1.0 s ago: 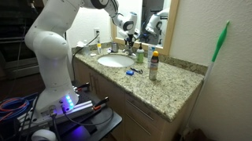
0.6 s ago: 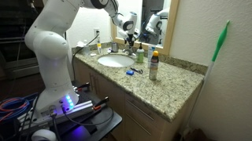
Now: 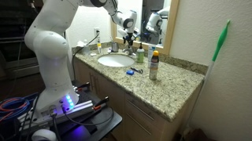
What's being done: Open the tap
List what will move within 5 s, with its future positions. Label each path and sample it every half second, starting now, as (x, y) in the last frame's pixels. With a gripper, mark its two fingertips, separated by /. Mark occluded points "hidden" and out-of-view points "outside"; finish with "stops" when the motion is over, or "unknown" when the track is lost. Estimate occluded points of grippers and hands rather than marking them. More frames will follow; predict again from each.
gripper: (129, 48)/(124, 44) (128, 49)/(123, 45) (129, 47)/(126, 45) (128, 46)/(126, 46) (128, 45)/(127, 44) (127, 35)/(126, 34) (127, 41)/(123, 40) (128, 45)/(123, 42) (128, 45)/(124, 43) (127, 46)/(125, 45) (127, 46)/(125, 45)

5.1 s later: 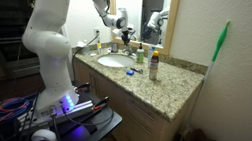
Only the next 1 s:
gripper: (127, 45)/(125, 44) (128, 43)/(127, 41) (130, 38)/(127, 35)

